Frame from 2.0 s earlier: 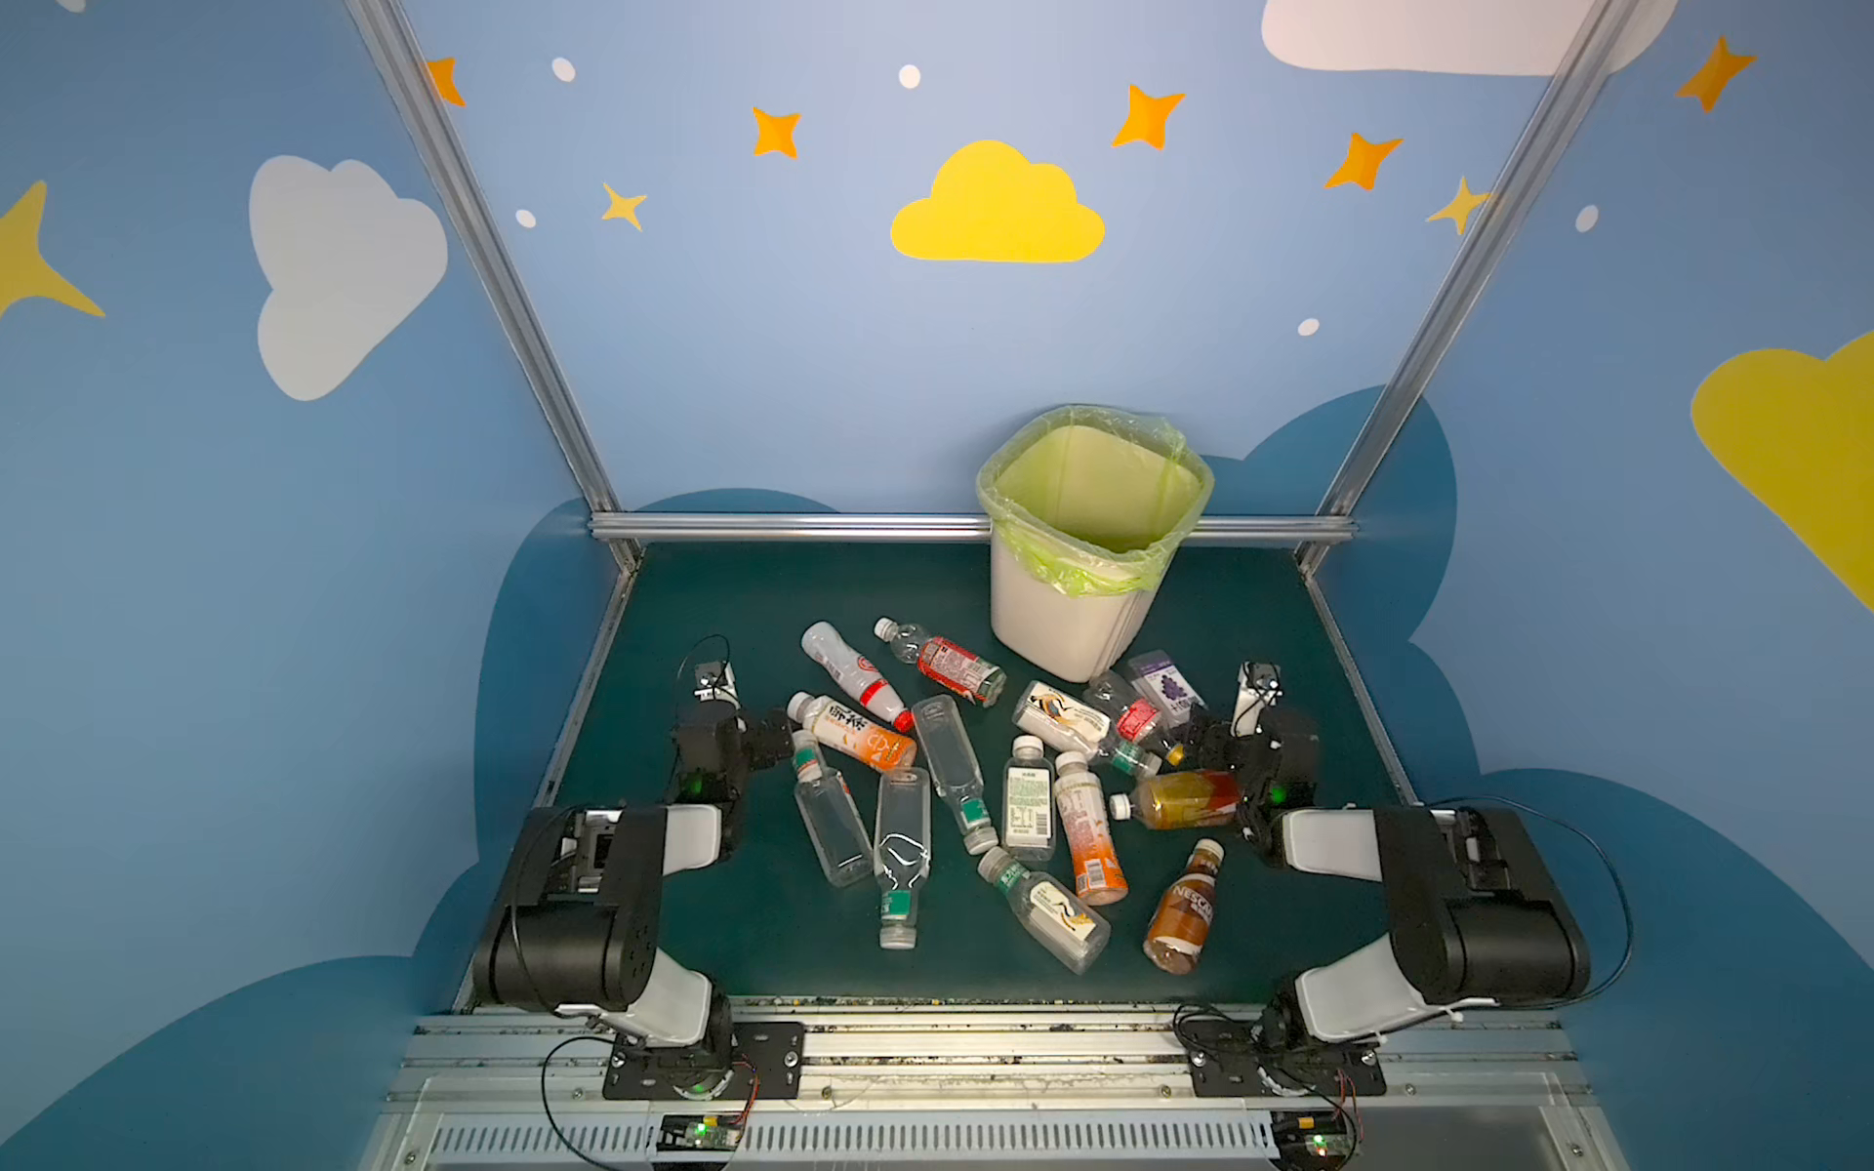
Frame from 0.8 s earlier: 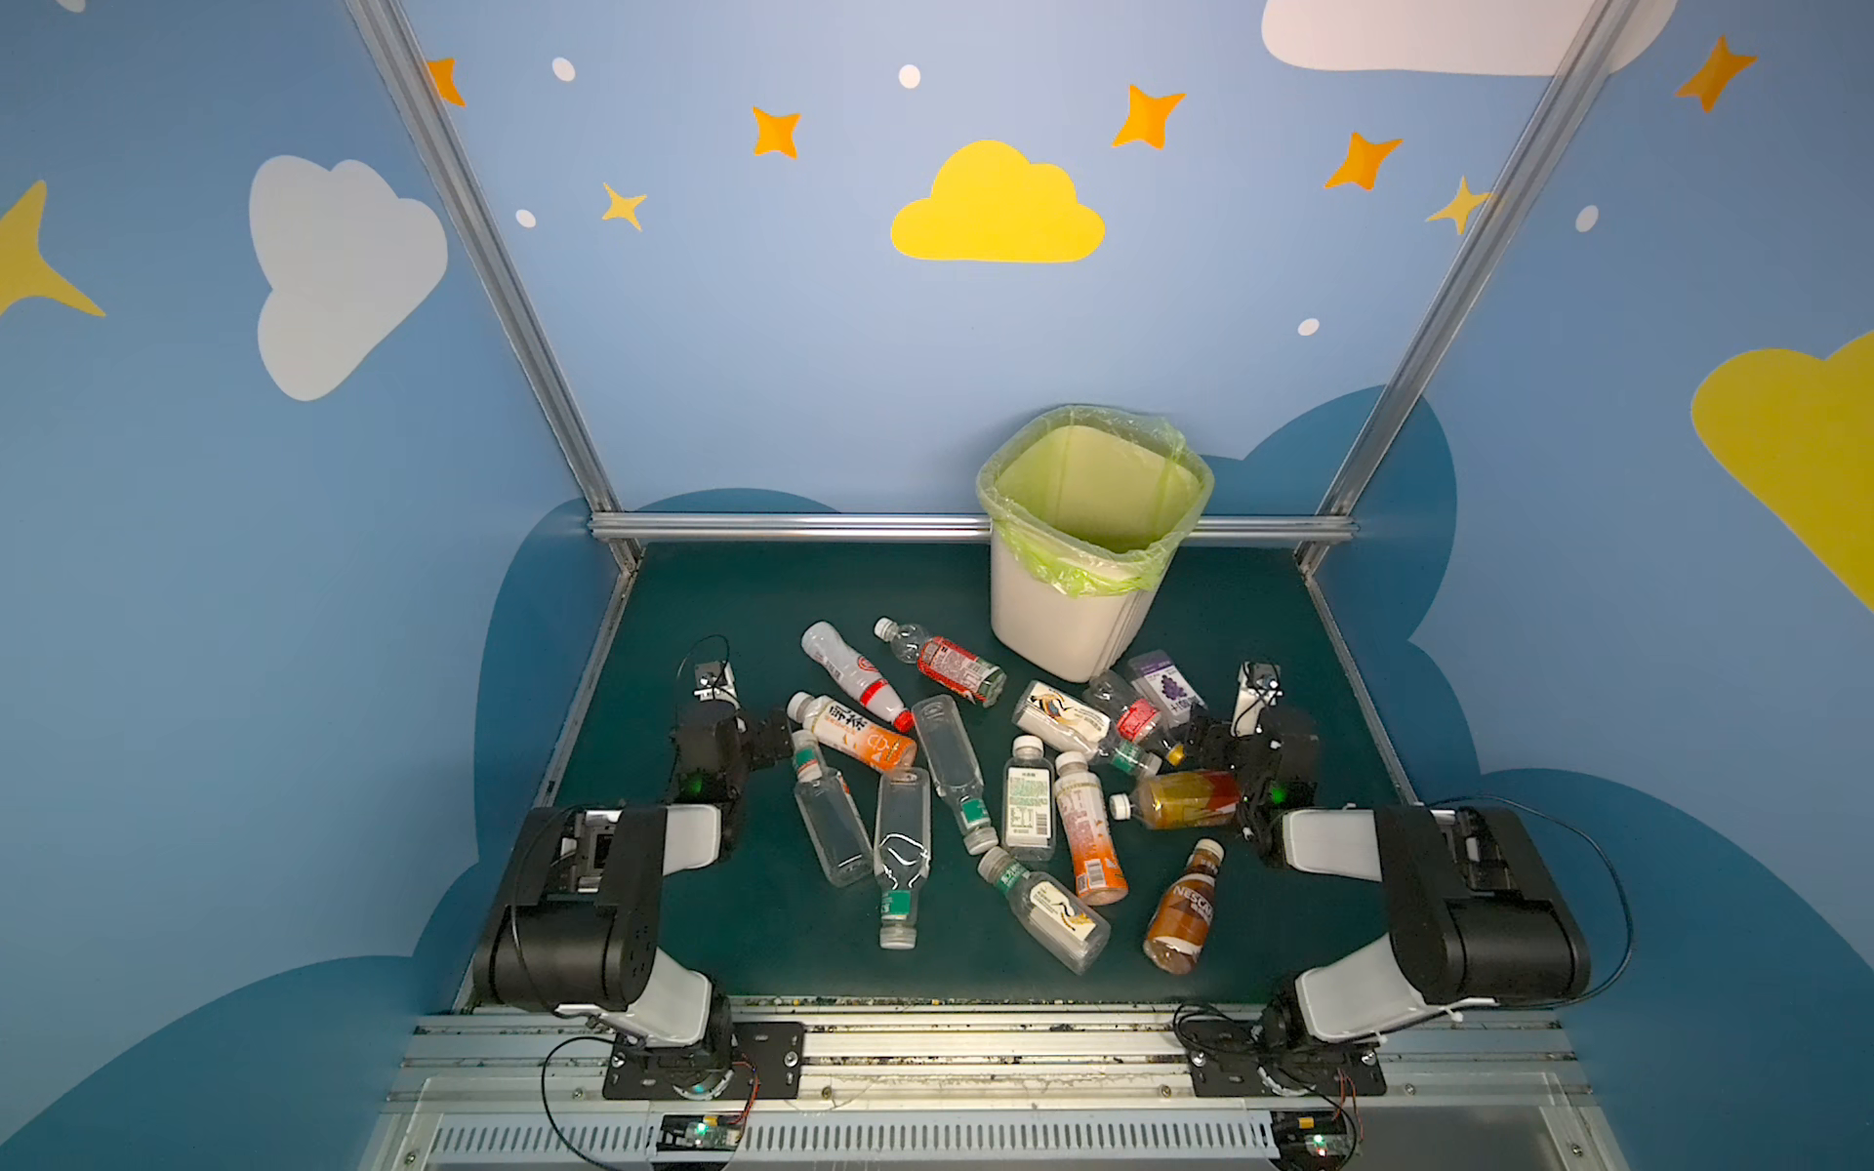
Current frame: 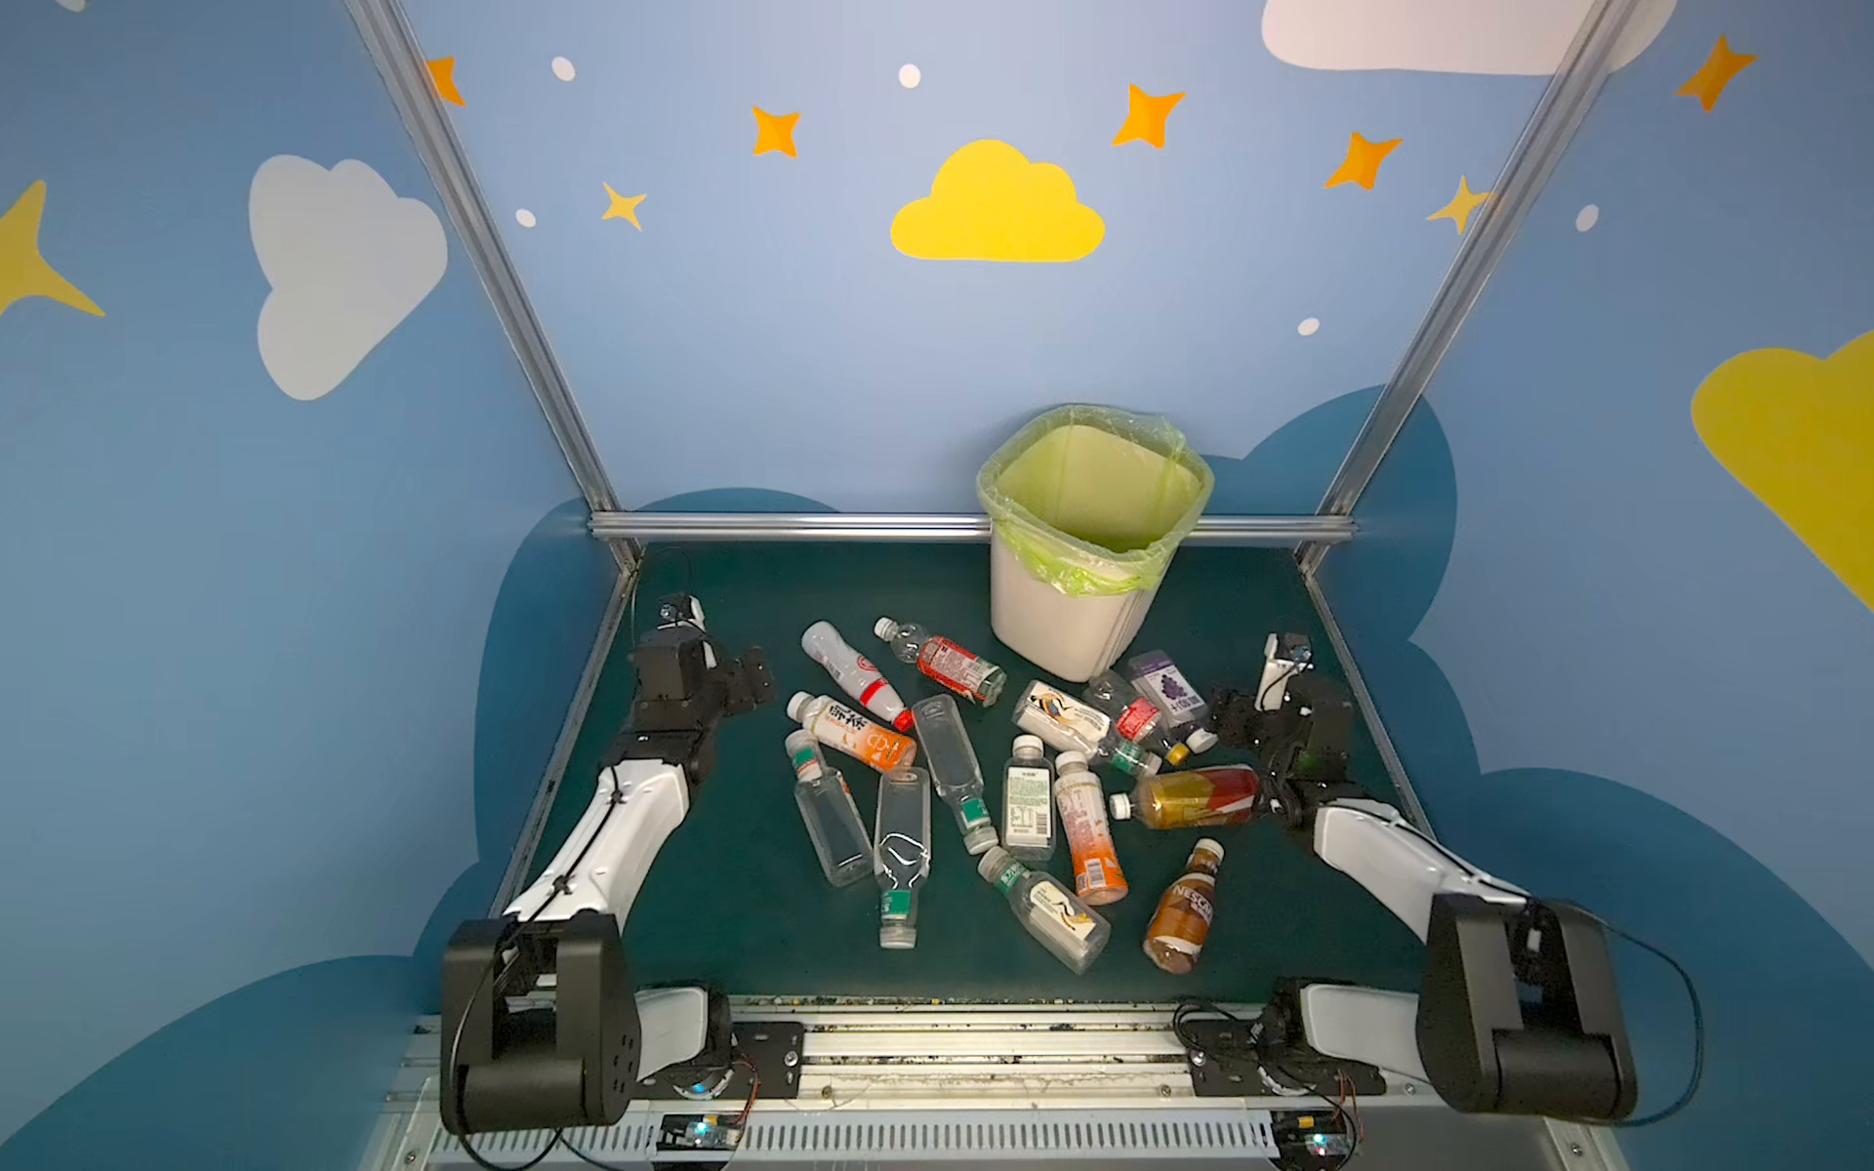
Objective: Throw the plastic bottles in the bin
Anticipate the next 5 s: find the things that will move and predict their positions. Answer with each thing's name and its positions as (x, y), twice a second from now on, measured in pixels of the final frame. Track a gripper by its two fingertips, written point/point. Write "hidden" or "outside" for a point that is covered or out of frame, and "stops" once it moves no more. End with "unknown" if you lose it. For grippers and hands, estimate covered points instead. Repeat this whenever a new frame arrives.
purple-label bottle: (1171, 697) (1171, 697) (1171, 697) (1171, 697) (1171, 697) (1171, 697) (1171, 697) (1174, 694) (1239, 562) (1107, 509) hidden
left gripper: (758, 650)/(776, 697) (759, 629)/(781, 679) (785, 650)/(803, 691) (788, 653)/(806, 691) (791, 653)/(808, 691) (791, 653)/(808, 691) (791, 653)/(808, 691) (791, 653)/(808, 691) (807, 649)/(827, 691) (823, 640)/(843, 684) (823, 680)/(839, 722)
right gripper: (1224, 691)/(1215, 738) (1203, 670)/(1195, 720) (1167, 686)/(1158, 734) (1160, 661)/(1153, 705) (1161, 652)/(1150, 695) (1165, 656)/(1148, 700) (1177, 665)/(1148, 700) (1189, 676)/(1154, 694) (1252, 540)/(1214, 568) (1217, 422)/(1223, 465) (1244, 584)/(1237, 631)

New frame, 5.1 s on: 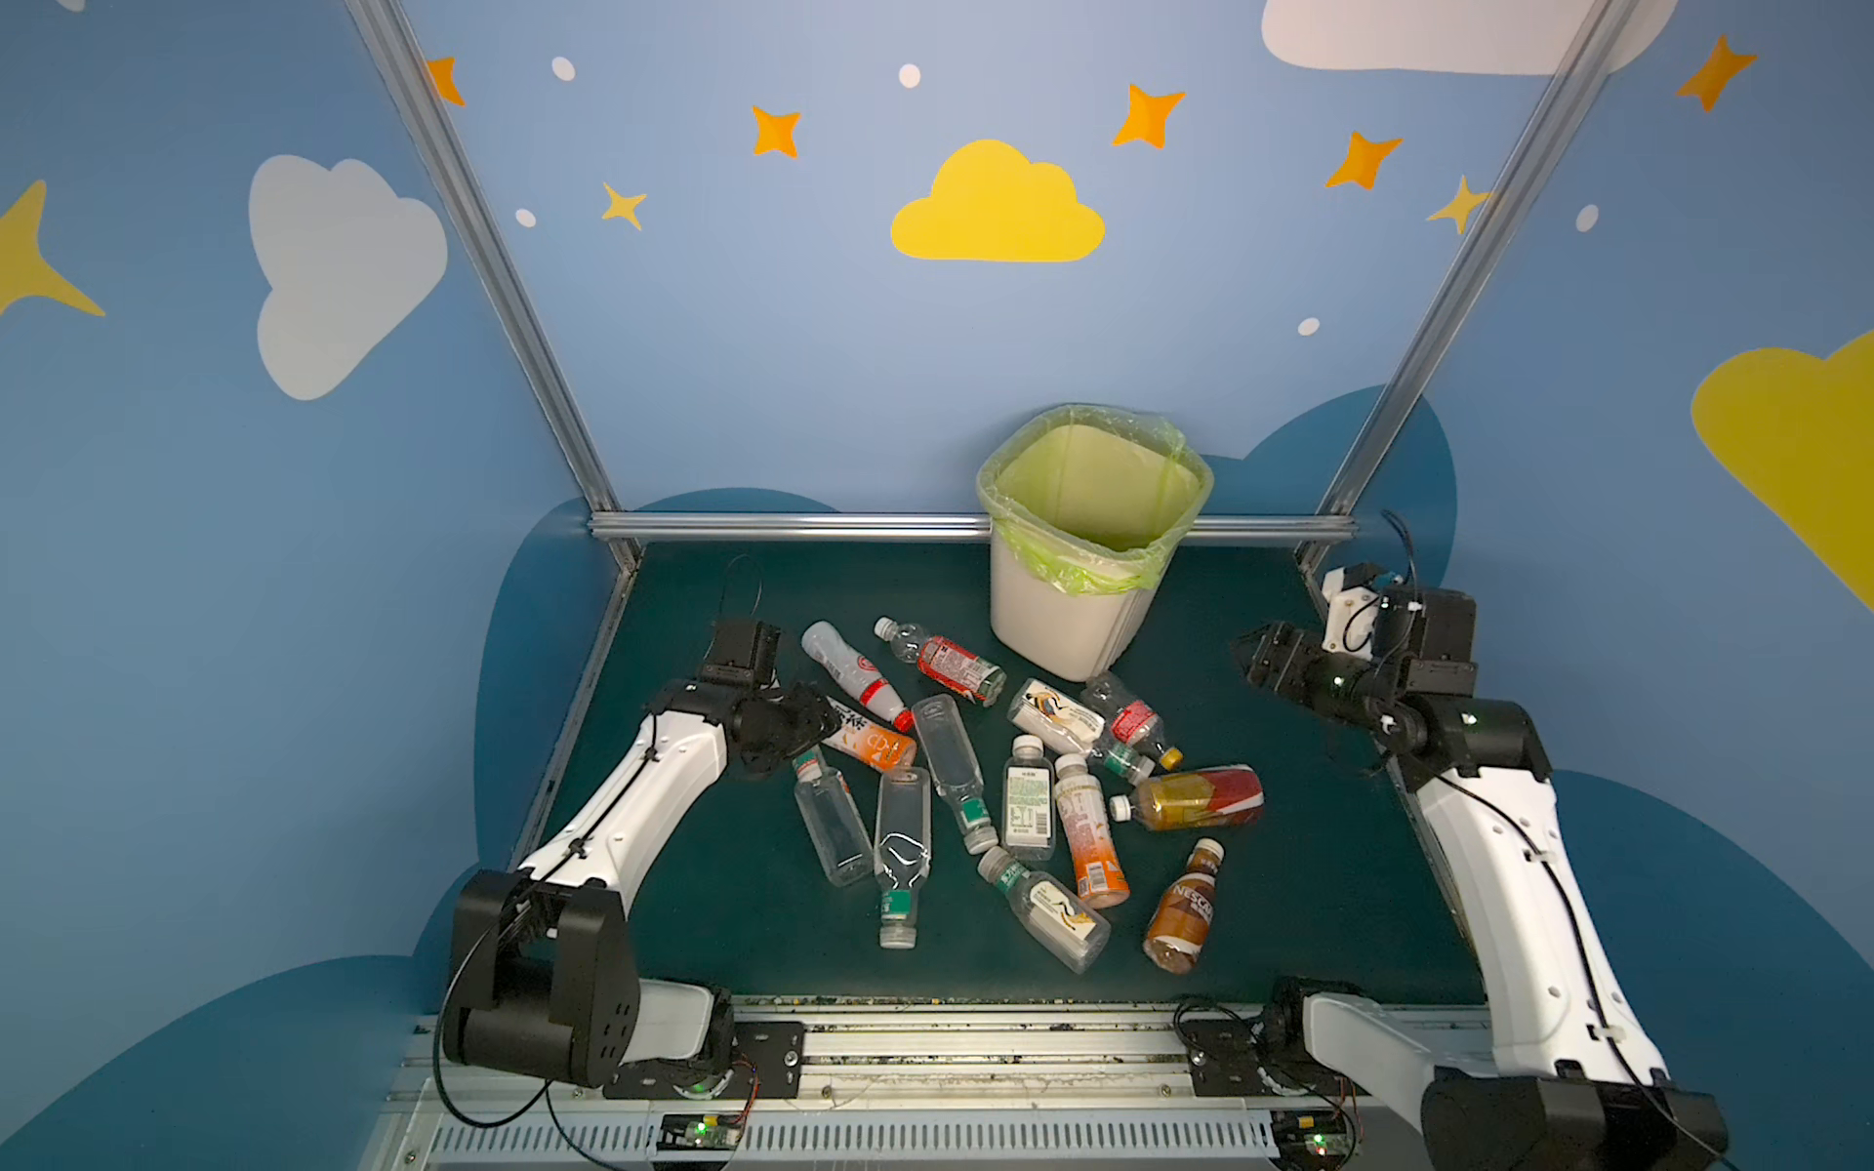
clear bottle with green neck: (829, 814) (829, 814) (829, 814) (829, 814) (829, 815) (829, 817) (855, 665) hidden hidden hidden hidden
left gripper: (823, 691)/(837, 732) (823, 738)/(837, 779) (838, 755)/(844, 794) (846, 762)/(831, 804) (848, 773)/(812, 811) (846, 787)/(799, 811) (870, 641)/(826, 667) (985, 449)/(981, 489) (934, 530)/(949, 587) (860, 659)/(874, 714) (826, 758)/(843, 802)
right gripper: (1256, 629)/(1242, 676) (1203, 685)/(1192, 732) (1200, 688)/(1189, 735) (1199, 688)/(1188, 735) (1197, 688)/(1185, 735) (1195, 688)/(1183, 735) (1189, 685)/(1177, 735) (1179, 660)/(1164, 705) (1178, 660)/(1165, 708) (1148, 727)/(1139, 779) (1095, 826)/(1086, 878)

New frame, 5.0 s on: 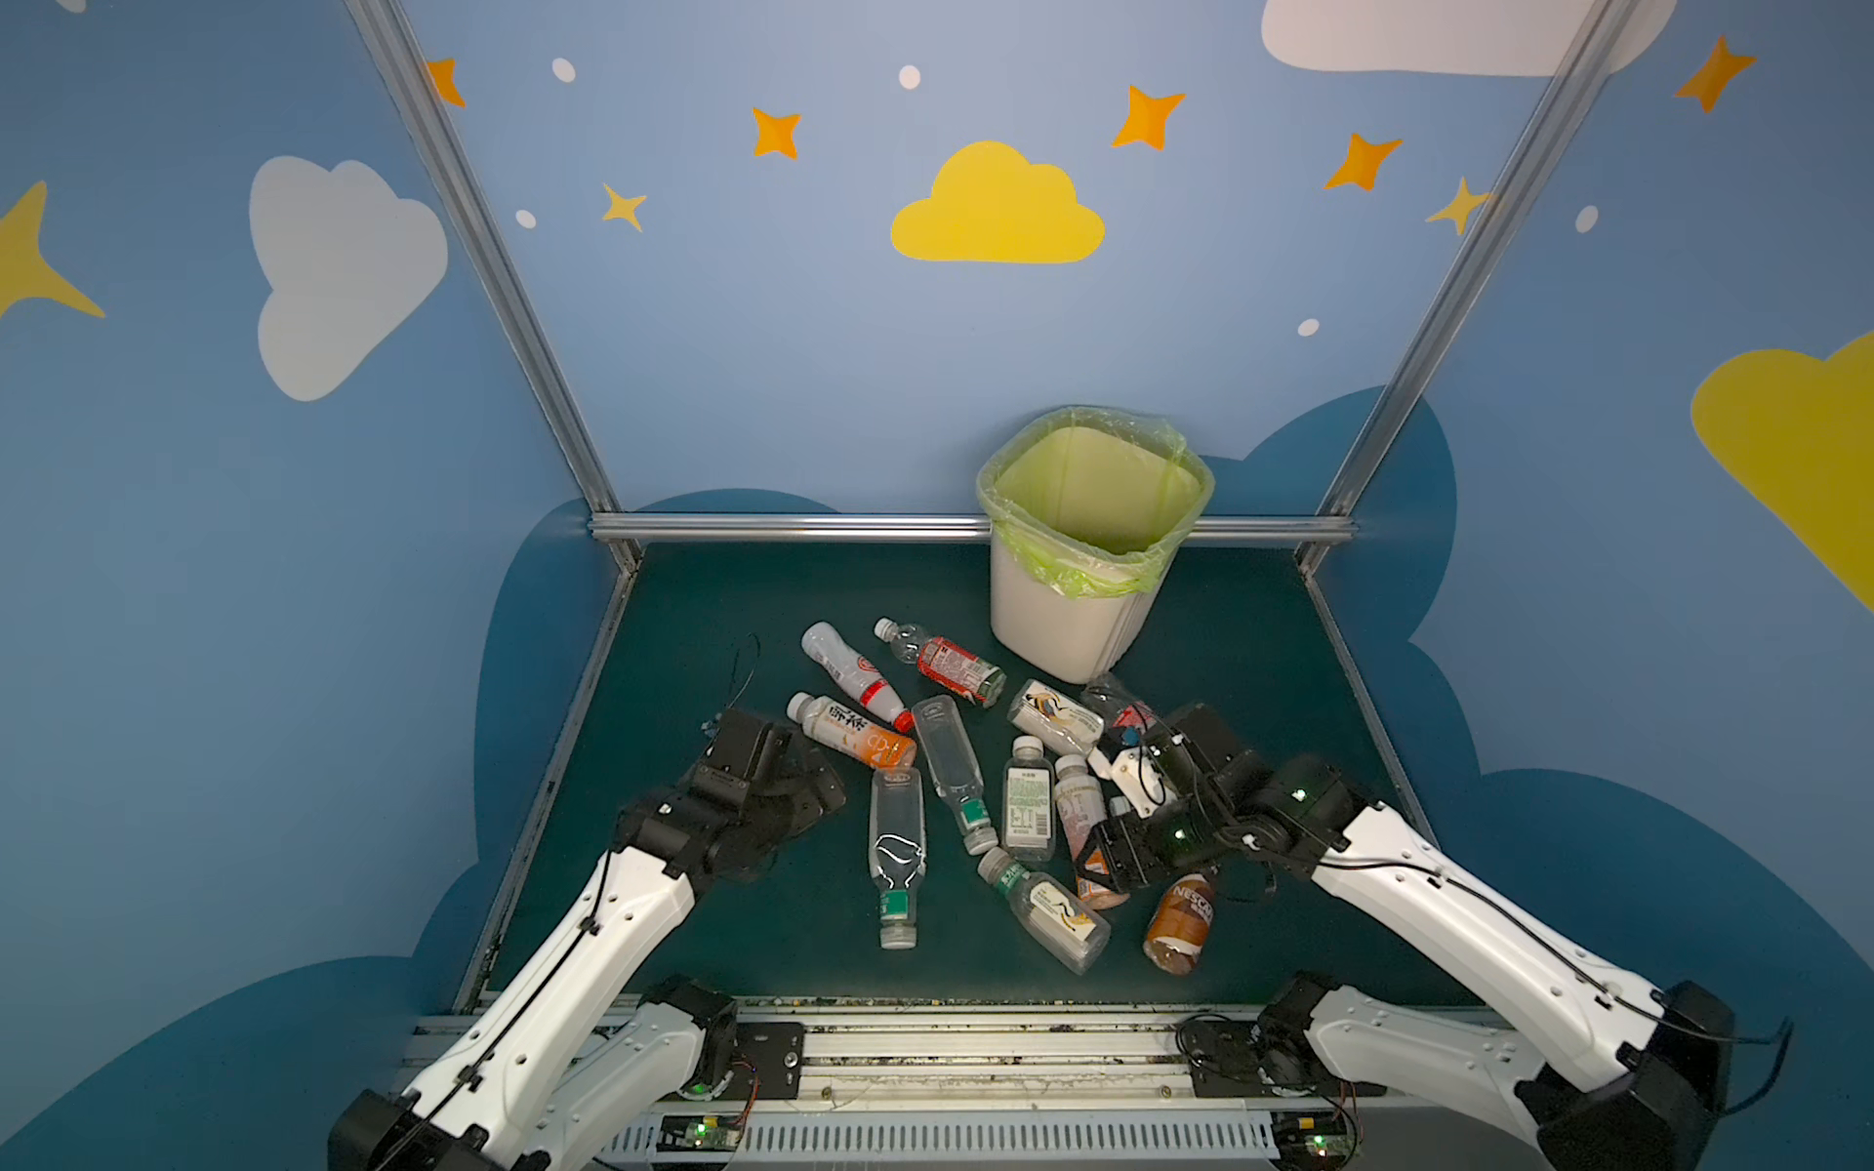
clear bottle with cream label: (1048, 910) (1048, 910) (1048, 910) (1048, 910) (1048, 910) (1025, 841) (1045, 632) (1069, 626) (1134, 696) (1195, 727) (1209, 748)
clear bottle with green neck: (955, 770) (955, 770) (955, 770) (955, 770) (955, 770) (955, 768) (958, 767) (946, 751) (935, 741) stops
left gripper: (826, 758)/(843, 802) (805, 796)/(817, 843) (805, 802)/(817, 849) (796, 811)/(809, 857) (787, 821)/(801, 865) (785, 821)/(799, 867) (795, 793)/(812, 840) (823, 792)/(834, 840) (855, 793)/(861, 841) (881, 796)/(885, 841) (889, 761)/(892, 806)
right gripper: (1095, 826)/(1086, 878) (1075, 881)/(1072, 934) (1037, 878)/(1051, 931) (1046, 881)/(1042, 928) (1055, 884)/(1033, 926) (1044, 818)/(1017, 863) (1062, 568)/(1055, 628) (1130, 509)/(1137, 573) (1155, 638)/(1159, 696) (1154, 705)/(1151, 761) (1208, 674)/(1198, 724)

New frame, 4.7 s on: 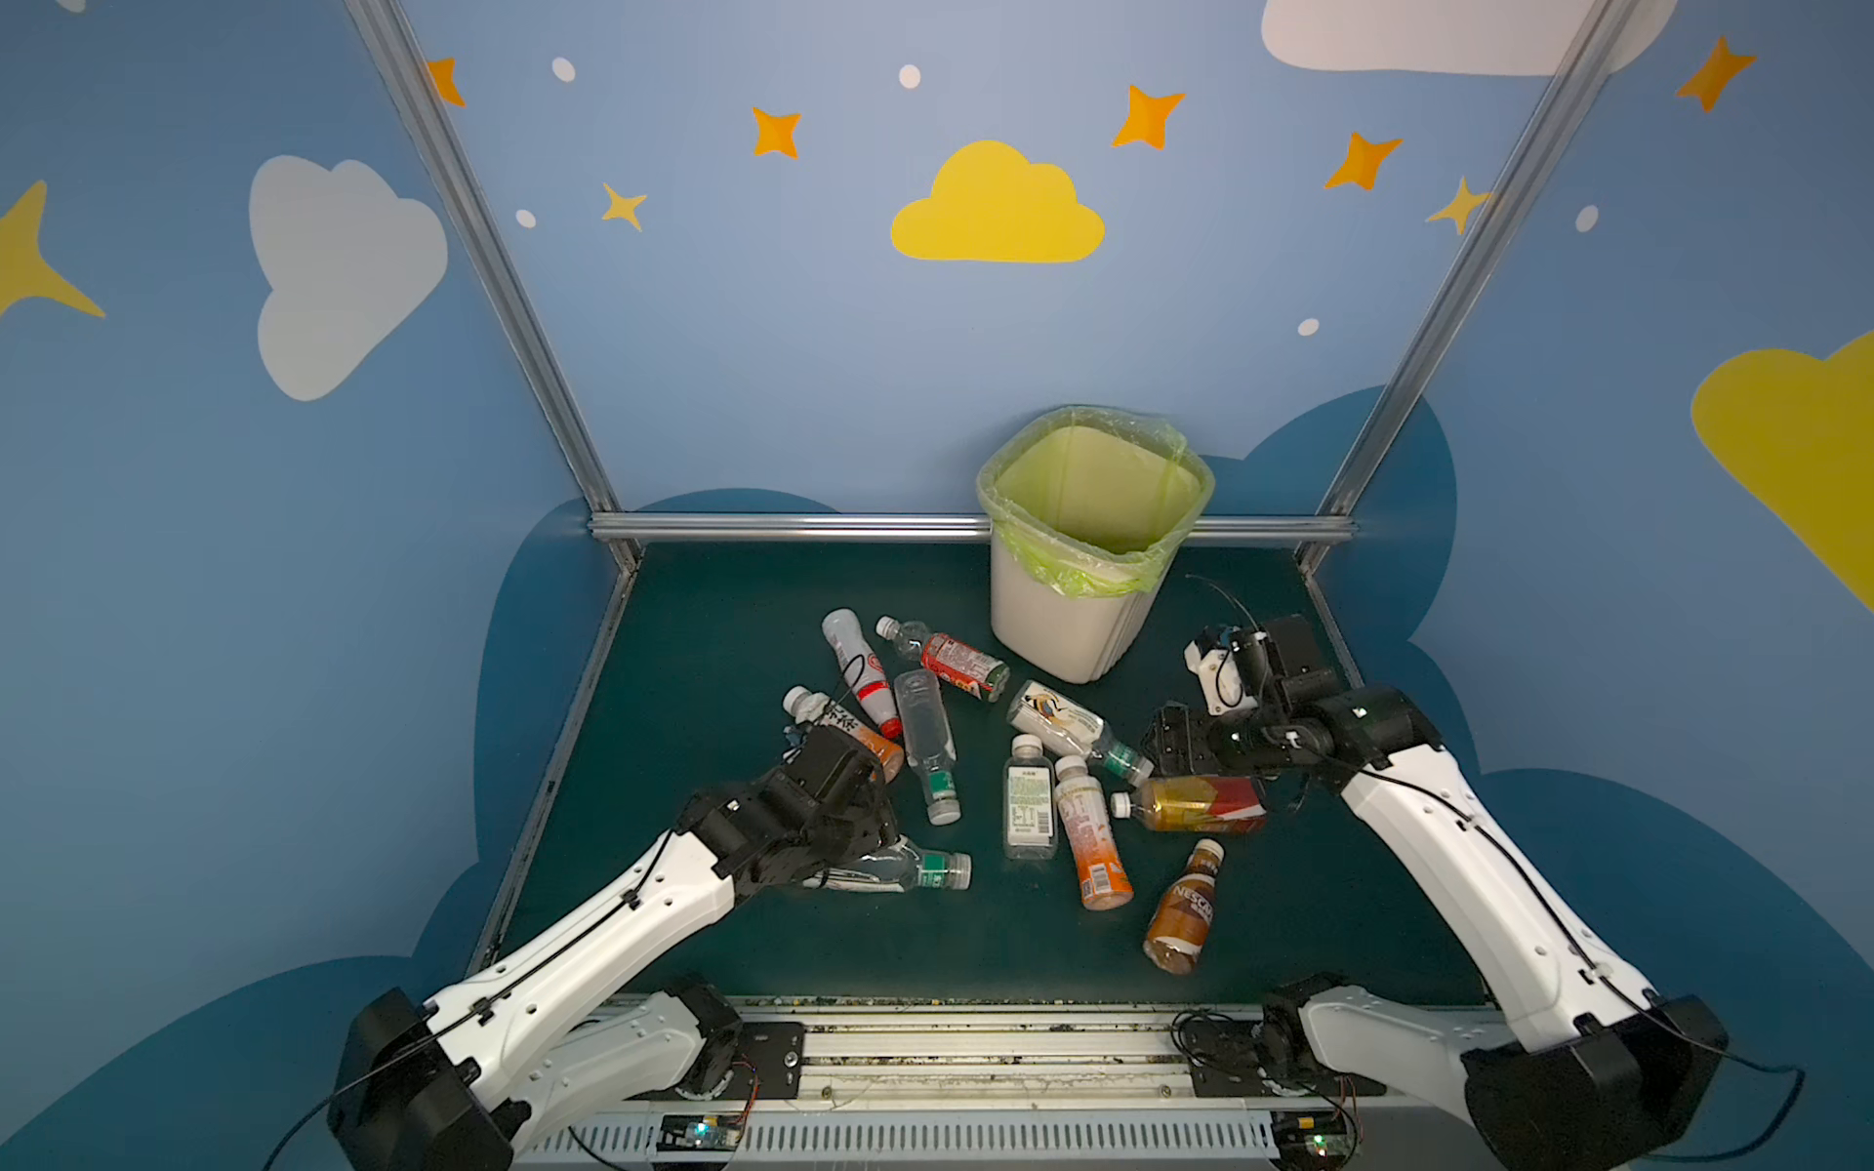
red-label bottle with yellow cap: hidden (1285, 670) (1299, 667) (1312, 665) (1311, 663) (1300, 659) (1293, 640) (1158, 521) hidden hidden hidden
left gripper: (890, 802)/(893, 846) (888, 733)/(891, 779) (863, 674)/(867, 719) (853, 637)/(856, 681) (856, 628)/(856, 672) (853, 627)/(853, 671) (852, 626)/(852, 670) (861, 624)/(866, 668) (913, 677)/(916, 726) (972, 706)/(969, 756) (1028, 747)/(1022, 796)
right gripper: (1157, 714)/(1151, 770) (1242, 647)/(1230, 693) (1282, 614)/(1271, 651) (1294, 609)/(1282, 644) (1311, 618)/(1287, 639) (1318, 630)/(1284, 633) (1315, 614)/(1280, 609) (1214, 419)/(1230, 458) (1208, 496)/(1230, 539) (1216, 630)/(1215, 677) (1206, 708)/(1198, 758)

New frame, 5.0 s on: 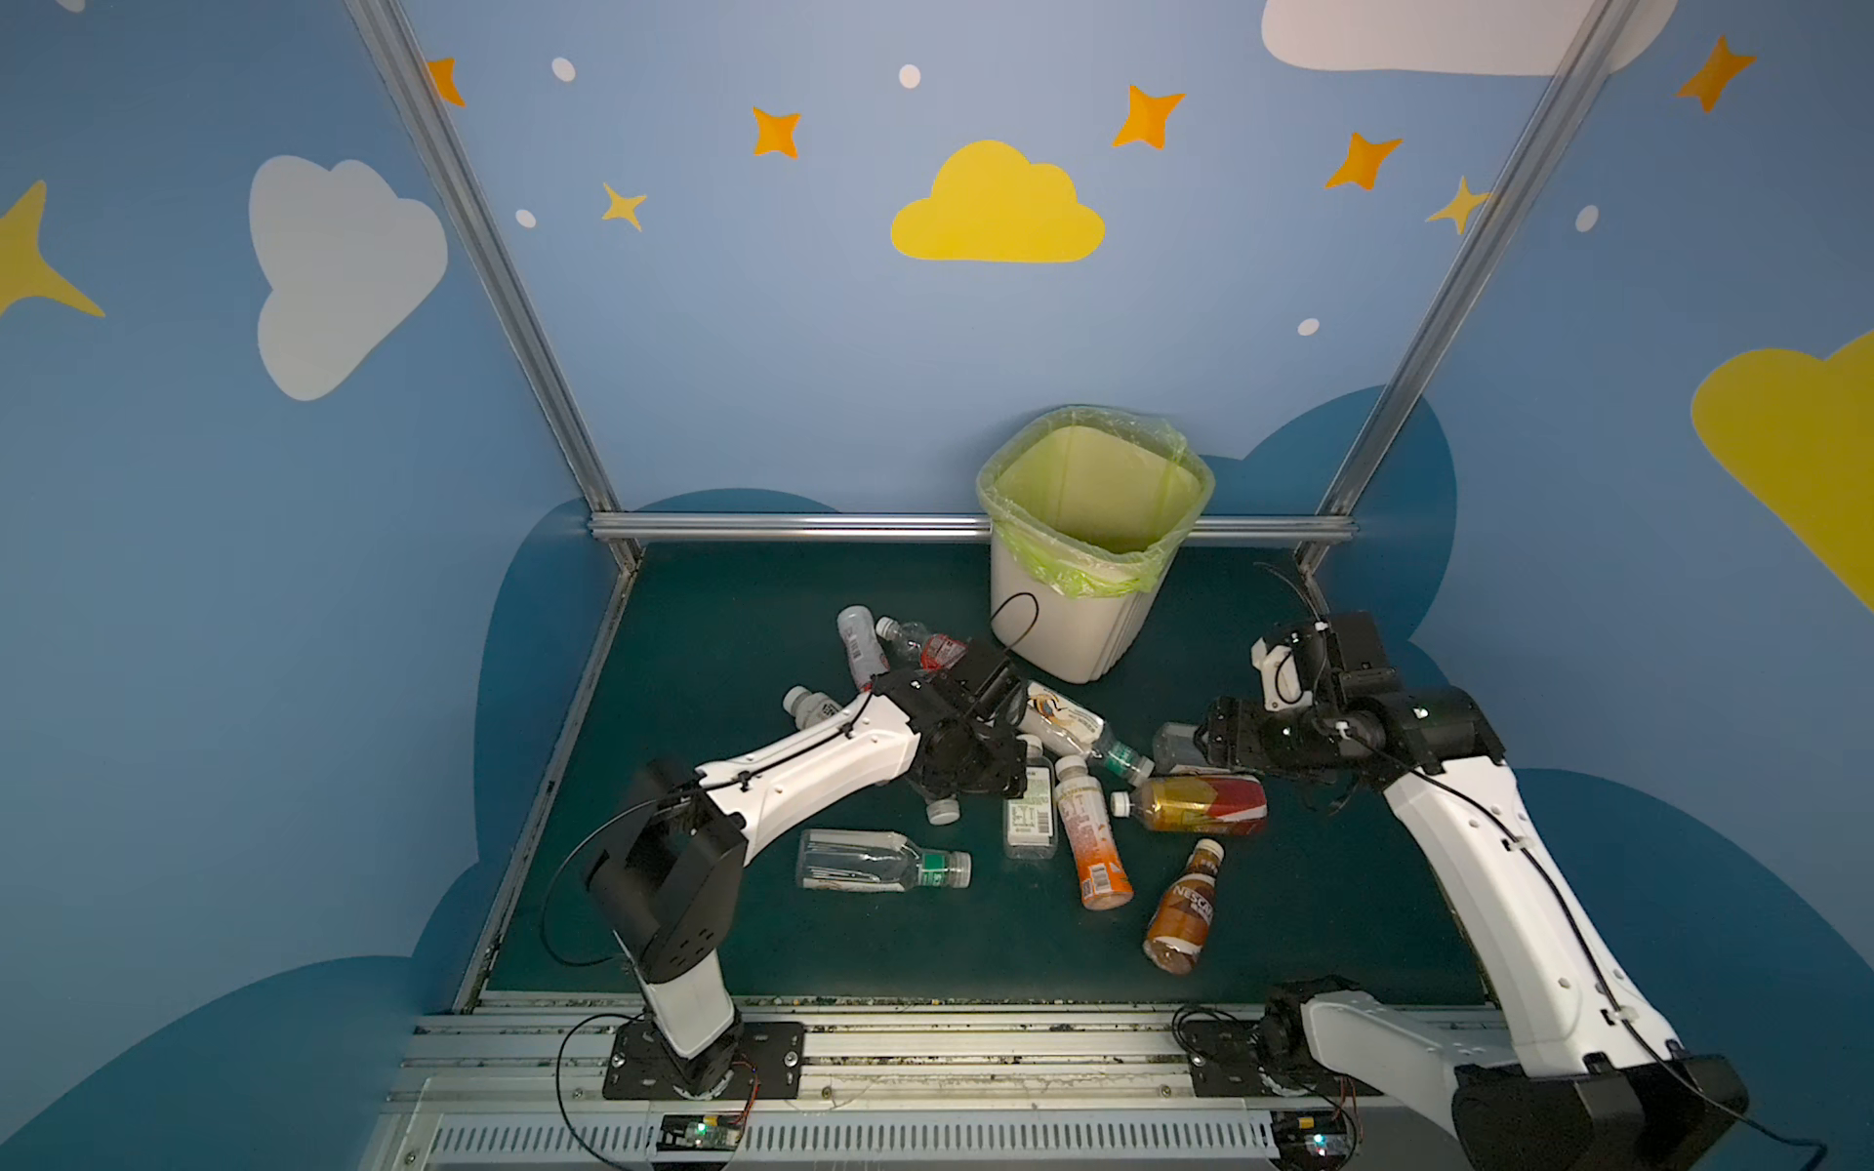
square white-label bottle: (1028, 799) (1028, 799) (1028, 799) (1024, 799) (1004, 793) (1029, 561) (1049, 515) (1065, 530) (1078, 542) stops
left gripper: (1028, 747)/(1022, 796) (1060, 773)/(1043, 820) (1066, 785)/(1013, 811) (1055, 797)/(1003, 798) (1034, 802)/(981, 789) (1063, 577)/(1010, 584) (1008, 594)/(974, 618) (928, 685)/(918, 725) (873, 754)/(880, 808) (899, 733)/(902, 789) (908, 717)/(911, 769)
right gripper: (1206, 708)/(1198, 758) (1198, 717)/(1189, 767) (1198, 717)/(1189, 767) (1200, 717)/(1191, 767) (1203, 717)/(1194, 767) (1194, 694)/(1178, 737) (1181, 708)/(1165, 751) (1167, 733)/(1154, 780) (1165, 771)/(1156, 823) (1185, 834)/(1184, 895) (1179, 865)/(1188, 929)

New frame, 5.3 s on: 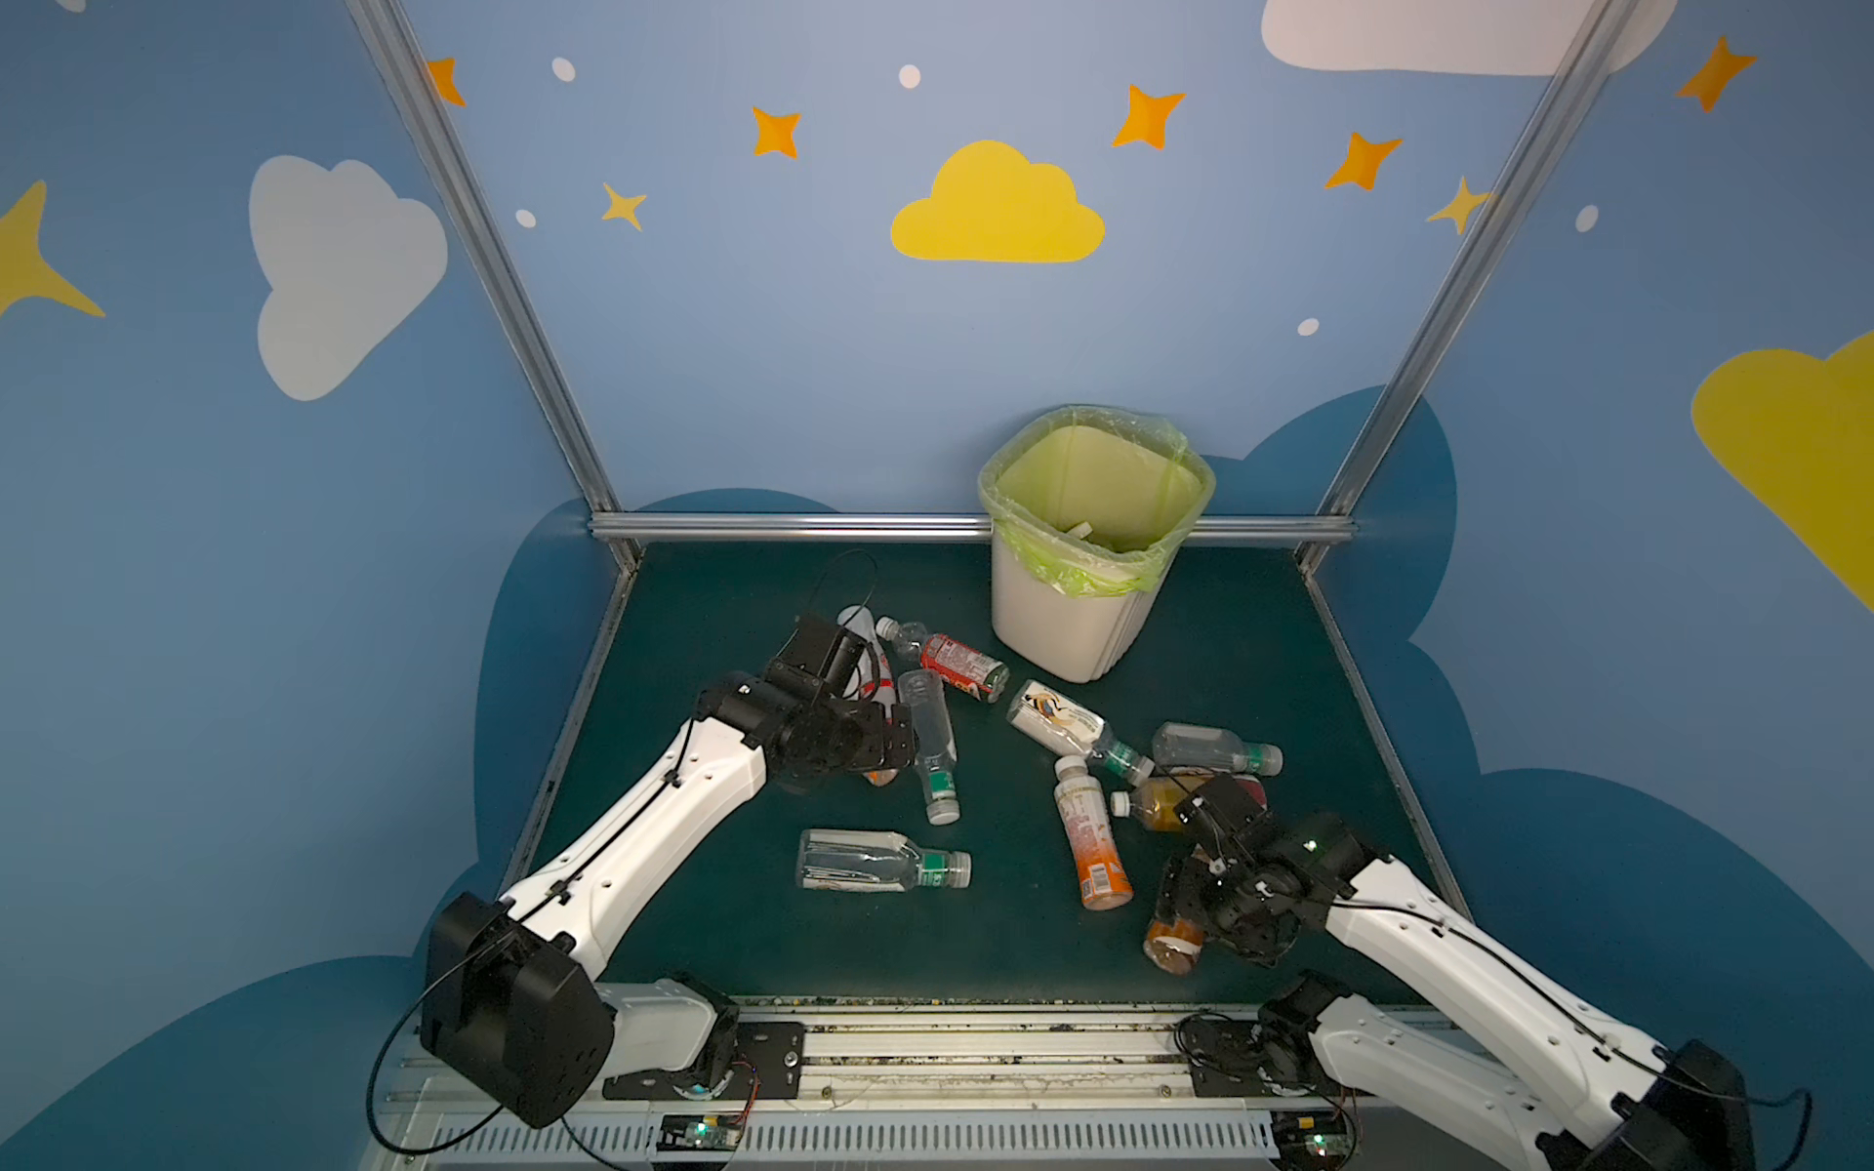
brown coffee bottle: (1183, 910) (1183, 910) (1181, 834) (1174, 621) (1051, 477) hidden hidden hidden hidden hidden hidden
left gripper: (908, 717)/(911, 767) (903, 715)/(906, 765) (900, 711)/(903, 761) (905, 700)/(908, 752) (888, 718)/(893, 770) (861, 744)/(870, 793) (842, 751)/(850, 800) (838, 742)/(847, 790) (834, 749)/(844, 796) (829, 759)/(840, 806) (826, 767)/(837, 814)
right gripper: (1168, 869)/(1195, 931) (1156, 884)/(1202, 929) (1156, 826)/(1205, 853) (1154, 624)/(1200, 653) (1113, 488)/(1099, 547) (1092, 662)/(1095, 720) (1012, 724)/(1033, 781) (972, 726)/(992, 779) (940, 724)/(969, 770) (911, 722)/(949, 758) (887, 720)/(934, 749)

